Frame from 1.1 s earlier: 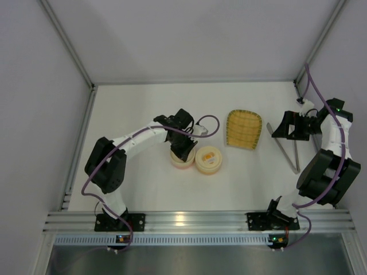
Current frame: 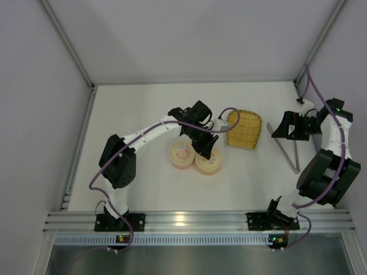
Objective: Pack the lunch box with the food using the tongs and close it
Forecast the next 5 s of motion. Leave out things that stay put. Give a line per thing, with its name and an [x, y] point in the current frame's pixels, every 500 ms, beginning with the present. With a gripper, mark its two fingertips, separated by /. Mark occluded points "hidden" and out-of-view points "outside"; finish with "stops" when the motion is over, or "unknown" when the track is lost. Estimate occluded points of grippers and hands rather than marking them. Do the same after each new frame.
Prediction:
round pink container with cream lid: [182, 154] [182, 154] [182, 154] [182, 154] [182, 154] [182, 154] [182, 154] [182, 154] [182, 157] [180, 167] [180, 167]
robot's left gripper: [209, 158]/[210, 159] [207, 157]/[207, 157] [207, 155]/[207, 155] [193, 133]/[198, 136] [161, 137]/[174, 147] [160, 139]/[173, 148] [158, 138]/[171, 143] [173, 132]/[184, 137] [183, 145]/[189, 148] [173, 149]/[184, 153] [138, 122]/[153, 126]
robot's right gripper: [272, 136]/[286, 138] [272, 136]/[286, 138] [272, 136]/[286, 138] [266, 137]/[280, 137] [246, 146]/[260, 142] [234, 152]/[247, 145] [226, 155]/[239, 146] [225, 155]/[238, 147] [227, 155]/[240, 146] [226, 154]/[239, 146] [246, 134]/[261, 131]

